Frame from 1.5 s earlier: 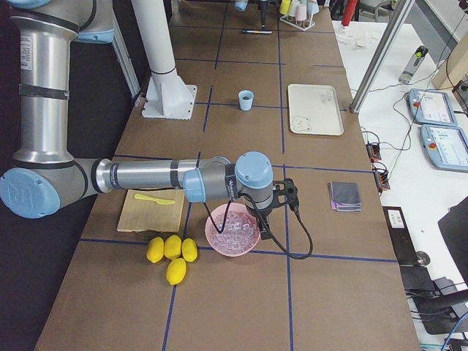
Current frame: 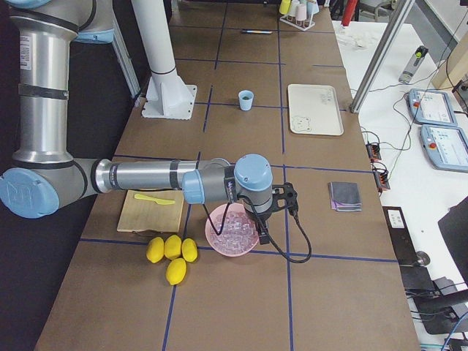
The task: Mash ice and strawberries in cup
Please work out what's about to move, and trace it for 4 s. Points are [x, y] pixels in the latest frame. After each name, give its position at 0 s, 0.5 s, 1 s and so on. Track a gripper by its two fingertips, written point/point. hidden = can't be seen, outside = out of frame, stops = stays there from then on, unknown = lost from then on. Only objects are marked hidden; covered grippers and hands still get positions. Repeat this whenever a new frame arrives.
robot's left gripper: [266, 2]/[264, 7] outside outside outside stops
robot's right gripper: [259, 212]/[264, 238] [257, 216]/[262, 242] [254, 222]/[257, 248] [254, 221]/[256, 248] [252, 216]/[254, 242] [251, 218]/[252, 245] stops

